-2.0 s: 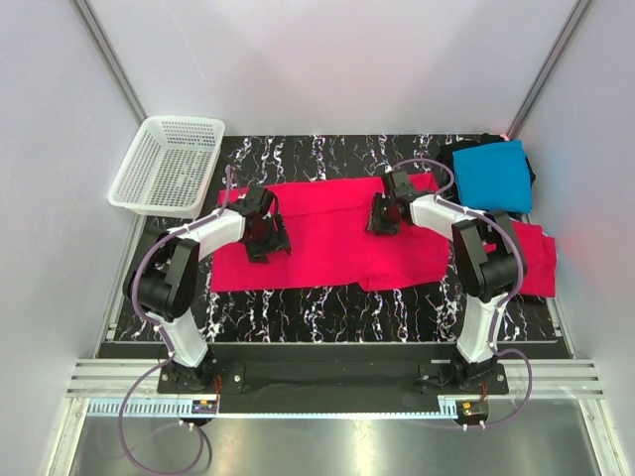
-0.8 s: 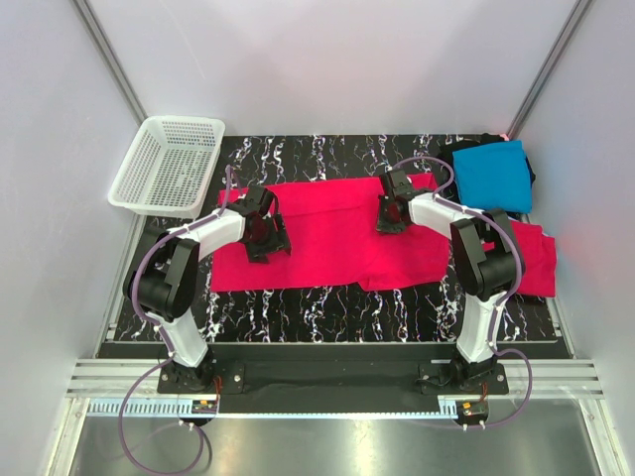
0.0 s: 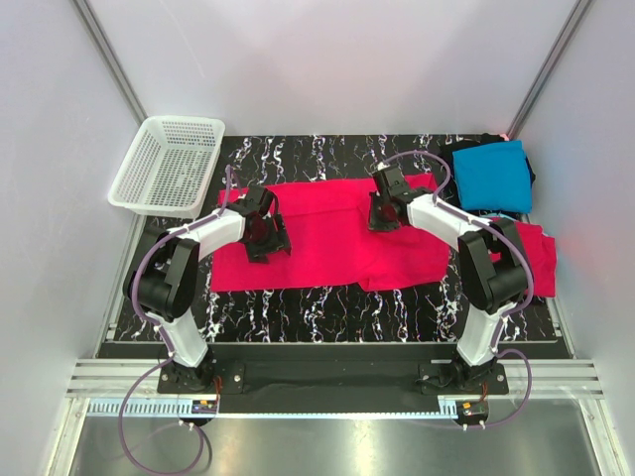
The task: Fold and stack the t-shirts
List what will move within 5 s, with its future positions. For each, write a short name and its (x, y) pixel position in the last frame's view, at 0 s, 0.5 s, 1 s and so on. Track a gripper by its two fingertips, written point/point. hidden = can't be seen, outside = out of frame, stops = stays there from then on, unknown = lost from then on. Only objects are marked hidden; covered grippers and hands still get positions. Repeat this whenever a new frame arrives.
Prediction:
red t-shirt: (332, 233) (332, 233) (332, 233) (332, 233) (332, 231) (332, 233) (332, 233) (332, 230) (332, 221) (331, 217) (331, 213)
robot's left gripper: (270, 263)/(291, 254) (269, 262)/(290, 254) (246, 275)/(267, 264) (255, 279)/(277, 270) (261, 270)/(282, 262) (244, 278)/(267, 268) (255, 257)/(278, 247) (250, 252)/(272, 241) (257, 240)/(278, 226) (258, 229)/(277, 215) (240, 263)/(262, 249)
robot's right gripper: (373, 230)/(373, 230) (375, 230)/(388, 230) (397, 264)/(411, 267) (385, 268)/(400, 270) (379, 260)/(392, 261) (386, 250)/(400, 252) (378, 239)/(401, 242) (387, 238)/(410, 243) (382, 218)/(402, 226) (385, 206)/(404, 213) (398, 187)/(422, 194)

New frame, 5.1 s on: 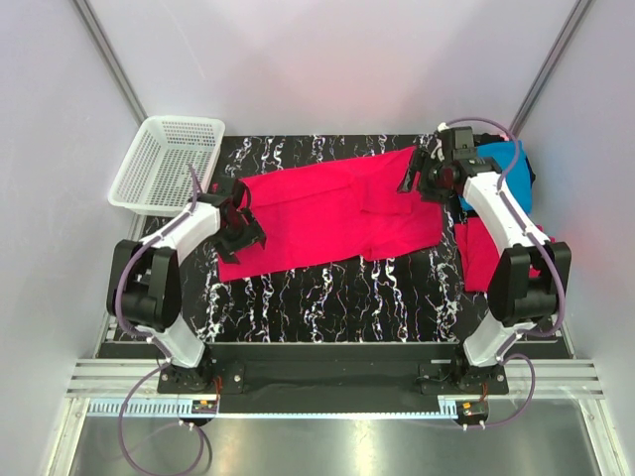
red t-shirt: (330, 212) (330, 212) (330, 212) (330, 212) (329, 212) (326, 209) (322, 207) stops
robot's left gripper: (241, 263)/(263, 249) (247, 272)/(272, 260) (289, 254)/(312, 246) (334, 248)/(357, 242) (354, 260)/(377, 256) (359, 256)/(381, 253) (364, 252)/(387, 250) (359, 256)/(381, 255) (347, 250)/(371, 248) stops
robot's right gripper: (399, 191)/(422, 198) (406, 223)/(430, 232) (424, 234)/(443, 248) (427, 241)/(433, 247) (429, 242)/(429, 242) (422, 213)/(422, 213) (407, 185)/(407, 185) (397, 181)/(400, 185) (405, 209)/(412, 214) (402, 217)/(406, 220) (400, 216)/(400, 216)

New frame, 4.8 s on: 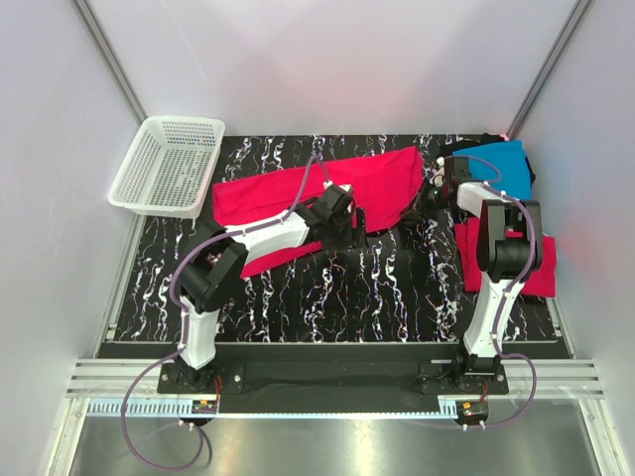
red t-shirt: (317, 206) (319, 205) (319, 208) (335, 218) (337, 225) stops
robot's left gripper: (346, 249)/(370, 248) (343, 250)/(367, 248) (300, 253)/(326, 248) (295, 258)/(321, 253) (292, 255)/(319, 250) (289, 264)/(315, 259) (285, 265)/(312, 261) (285, 265)/(312, 261) (284, 266)/(311, 262) (284, 266)/(311, 261) (282, 262)/(309, 257)
robot's right gripper: (402, 216)/(402, 216) (398, 202)/(398, 202) (407, 210)/(407, 210) (424, 259)/(424, 259) (415, 273)/(444, 292) (416, 291)/(437, 309) (426, 279)/(445, 295) (430, 288)/(447, 304) (429, 295)/(444, 310) (430, 295)/(443, 307) (426, 297)/(437, 306)

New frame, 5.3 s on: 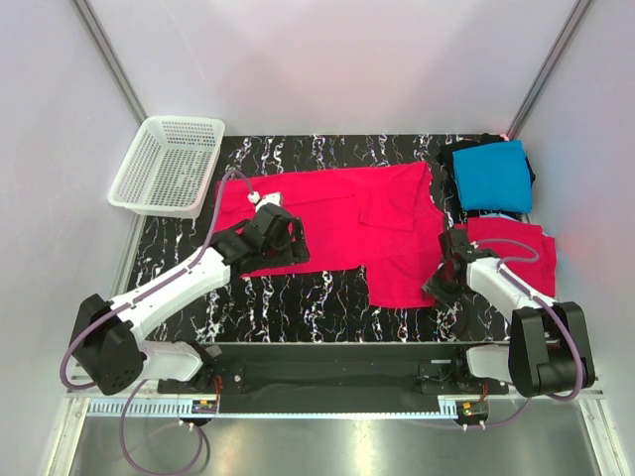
robot's left gripper: (281, 262)/(308, 256) (278, 261)/(305, 255) (237, 291)/(263, 276) (218, 294)/(234, 280) (208, 291)/(220, 277) (209, 288)/(222, 274) (212, 286)/(225, 272) (217, 272)/(219, 270) (219, 272)/(219, 272) (224, 278)/(224, 278) (226, 288)/(226, 288)
robot's right gripper: (425, 298)/(434, 306) (429, 301)/(429, 301) (431, 291)/(431, 291) (435, 289)/(435, 289) (436, 289)/(436, 289) (436, 290)/(436, 290) (436, 291)/(436, 291) (436, 292)/(436, 292) (438, 286)/(438, 286) (442, 287)/(442, 287) (449, 289)/(449, 289)

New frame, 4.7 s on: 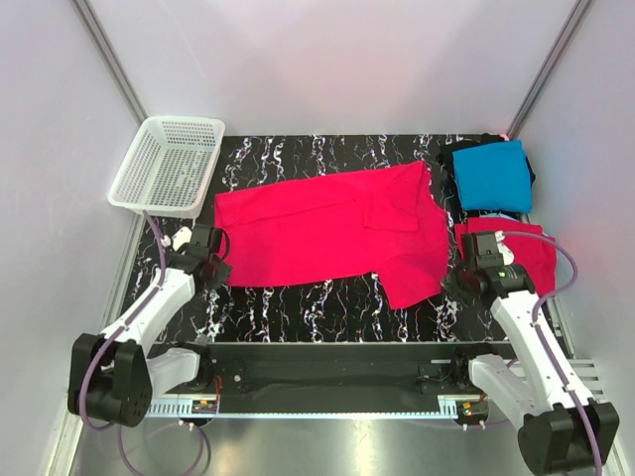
red t-shirt: (340, 233) (340, 231) (340, 229) (340, 227) (336, 220) stops
robot's left gripper: (224, 281)/(224, 281) (226, 290)/(226, 290) (227, 277)/(227, 277) (233, 243)/(233, 243) (221, 236)/(221, 236) (219, 241)/(219, 241) (210, 250)/(231, 227) (216, 243)/(237, 220) (228, 248)/(250, 227) stops
robot's right gripper: (444, 289)/(444, 289) (450, 290)/(450, 290) (446, 275)/(446, 275) (431, 211)/(431, 211) (414, 180)/(414, 180) (413, 175)/(413, 175) (403, 177)/(415, 183) (405, 193)/(416, 198) (399, 211)/(407, 216) (397, 219)/(405, 223) (397, 217)/(397, 217)

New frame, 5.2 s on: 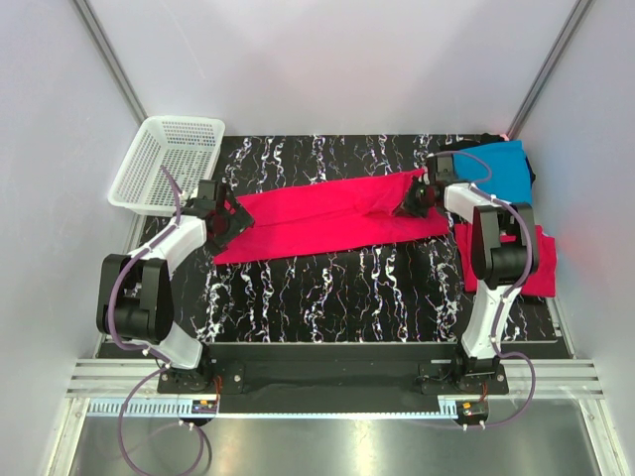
red t-shirt: (333, 216) (333, 216) (333, 216) (333, 216) (333, 216) (333, 216) (331, 217) (325, 218) (324, 224) (327, 234) (330, 244)
robot's left gripper: (229, 248)/(252, 228) (232, 249)/(256, 229) (236, 250)/(260, 231) (237, 251)/(262, 232) (240, 248)/(265, 230) (249, 218)/(275, 204) (245, 226)/(271, 213) (244, 231)/(271, 219) (251, 254)/(279, 244) (275, 278)/(306, 274) (291, 295)/(323, 292)
robot's right gripper: (395, 213)/(395, 213) (382, 175)/(382, 175) (362, 187)/(362, 187) (348, 185)/(356, 189) (361, 202)/(369, 206) (364, 208)/(384, 214) (367, 215)/(389, 222) (371, 207)/(391, 214) (373, 201)/(392, 207) (368, 197)/(385, 201) (364, 196)/(379, 199)

